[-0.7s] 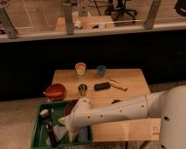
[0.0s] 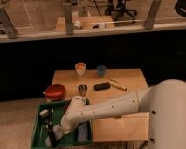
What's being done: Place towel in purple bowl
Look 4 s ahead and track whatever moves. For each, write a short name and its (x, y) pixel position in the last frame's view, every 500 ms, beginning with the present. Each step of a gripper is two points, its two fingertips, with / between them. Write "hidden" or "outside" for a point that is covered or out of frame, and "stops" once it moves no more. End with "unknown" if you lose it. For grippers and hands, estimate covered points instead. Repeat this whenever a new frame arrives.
light gray towel: (57, 134) (60, 133) (63, 132) (65, 131) (67, 131) (73, 130) (73, 124) (74, 112) (75, 100)
robot's right gripper: (63, 133)/(61, 130) (63, 131)/(62, 130) (70, 127)/(69, 126) (72, 126)/(71, 125) (74, 127)/(74, 125) (81, 127)/(81, 125) (81, 121)/(81, 119) (83, 109)/(82, 100) (83, 106)/(82, 86)

